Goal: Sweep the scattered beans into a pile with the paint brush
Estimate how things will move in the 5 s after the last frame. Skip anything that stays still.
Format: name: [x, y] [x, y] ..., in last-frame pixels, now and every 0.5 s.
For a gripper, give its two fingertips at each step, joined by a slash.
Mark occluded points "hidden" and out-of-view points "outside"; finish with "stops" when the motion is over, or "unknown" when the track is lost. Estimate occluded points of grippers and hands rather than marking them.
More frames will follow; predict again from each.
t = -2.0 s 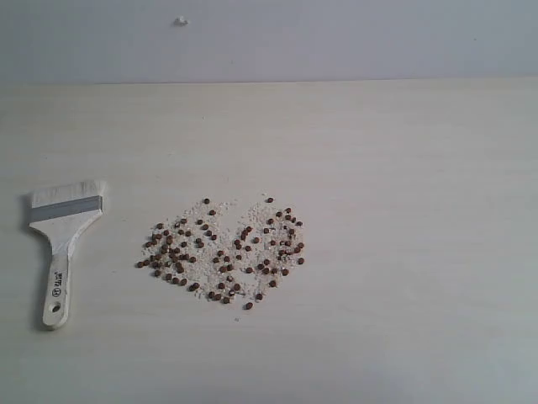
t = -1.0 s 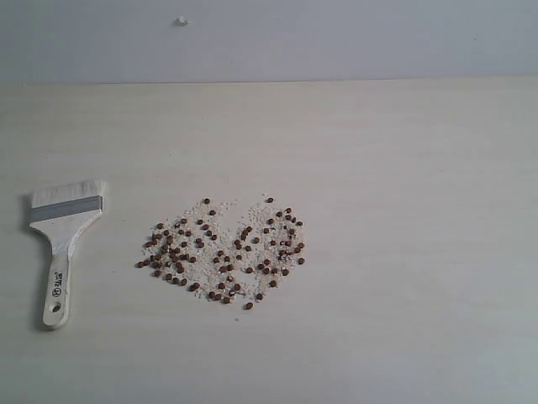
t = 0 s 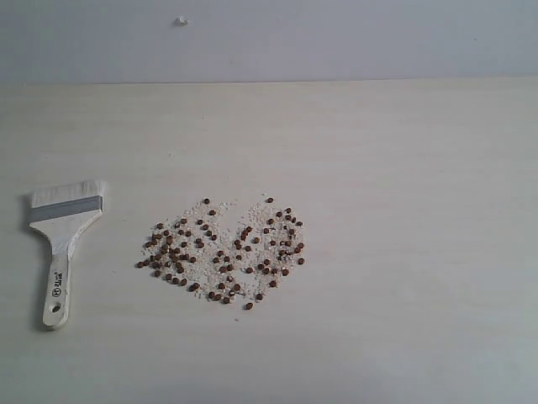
white paint brush: [64, 239] [64, 239] [64, 239] [64, 239] [64, 239] [64, 239] [64, 239] [64, 238] [64, 234] [66, 227] [70, 217]
robot's left gripper: outside outside outside outside [2, 256]/[2, 256] [43, 269]/[107, 269] [72, 271]/[130, 266] [75, 276]/[129, 271] [85, 277]/[111, 277] [76, 250]/[101, 254] [77, 236]/[102, 241]

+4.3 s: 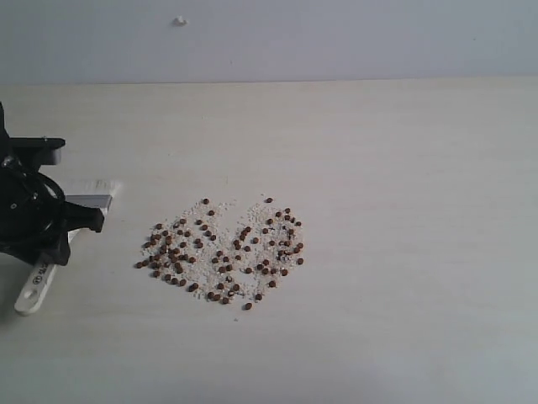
white paint brush: [65, 231] [69, 221] [73, 211] [75, 199] [74, 185] [83, 173] [92, 162] [97, 155] [112, 153] [122, 151] [129, 142]
robot's left gripper: [78, 261]/[104, 264] [76, 239]/[101, 244] [81, 238]/[106, 243] [89, 207]/[114, 211] [89, 188]/[114, 192] [96, 175]/[121, 180] [108, 149]/[133, 153] [111, 146]/[136, 149] [129, 147]/[152, 149] [139, 147]/[162, 148] [140, 146]/[164, 147]
robot's right gripper: outside outside outside outside outside [292, 113]/[299, 81] [146, 175]/[153, 132] [102, 184]/[111, 145] [97, 177]/[109, 141] [97, 172]/[110, 139] [103, 163]/[110, 145]

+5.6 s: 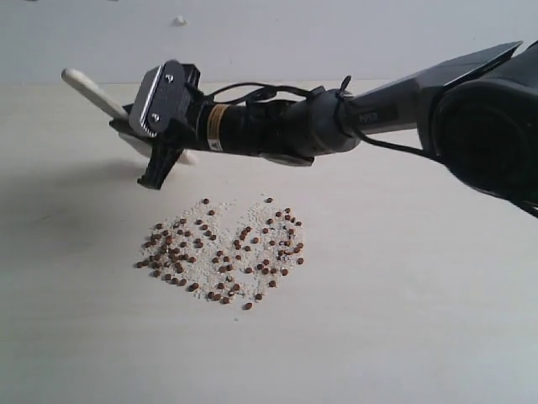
white paint brush: [137, 130] [166, 80] [246, 98] [232, 109] [214, 121] [202, 127] [200, 126] [196, 128] [198, 135] [200, 140] [197, 135]
robot's left gripper: outside outside outside [223, 33]/[239, 58] [225, 11]/[240, 29] [229, 14]/[235, 22] [231, 16]/[235, 20] [231, 15]/[233, 16] [235, 19]/[237, 19] [243, 27]/[246, 28] [243, 28]/[247, 30]
robot's right gripper: [113, 121]/[118, 111] [137, 46]/[143, 42] [219, 61]/[222, 60] [202, 70]/[206, 68] [179, 81]/[182, 79] [168, 92]/[171, 89] [167, 90]/[170, 87] [155, 68]/[164, 61] [151, 56]/[160, 50] [158, 73]/[163, 68] [159, 72]/[161, 70]

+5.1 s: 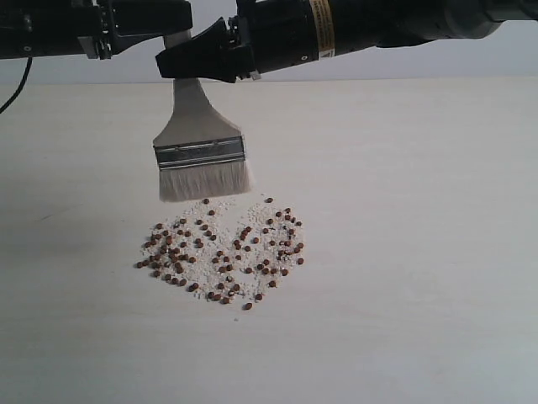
white paint brush: [197, 134] [223, 104] [277, 72] [348, 39] [391, 61] [392, 59] [394, 57] [399, 58] [409, 64] [410, 70] [405, 78]
robot's left gripper: [241, 27]/[249, 30] [219, 10]/[235, 18] [149, 50]/[150, 50] [36, 64]/[36, 64] outside outside outside outside stops
robot's right gripper: [158, 68]/[160, 66] [190, 49]/[195, 47] [247, 10]/[254, 8] outside outside outside outside outside outside outside outside

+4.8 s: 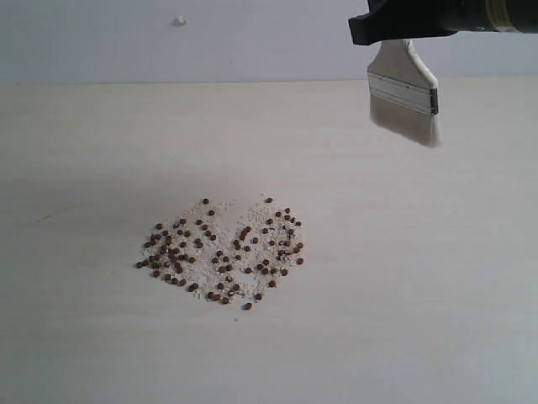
white paint brush: [400, 76] [414, 82] [427, 92] [409, 164] [336, 189] [296, 170] [303, 152] [273, 144] [233, 148] [222, 166] [272, 123]
robot's right gripper: outside outside [402, 37]/[412, 32] [385, 130]/[395, 125] [304, 145]/[313, 142] [261, 130]/[269, 129] [279, 102]/[288, 100] [240, 104]/[247, 99] [209, 124]/[214, 116] [190, 147]/[195, 141] [234, 93]/[242, 89]

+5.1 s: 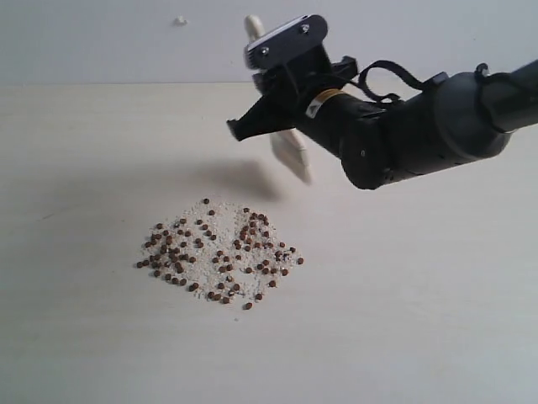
white paint brush: [280, 116] [324, 192] [303, 212] [287, 228] [294, 225] [285, 226] [269, 215] [233, 174] [202, 186] [216, 264] [216, 283]
robot's right gripper: [256, 82]/[263, 78] [342, 134]/[351, 129] [301, 172]/[311, 169] [263, 160]/[273, 158] [248, 128]/[257, 126] [279, 178]/[289, 176] [263, 165]/[272, 166] [226, 76]/[236, 71] [73, 160]/[79, 145] [149, 253]/[151, 243] [157, 271]/[159, 262]

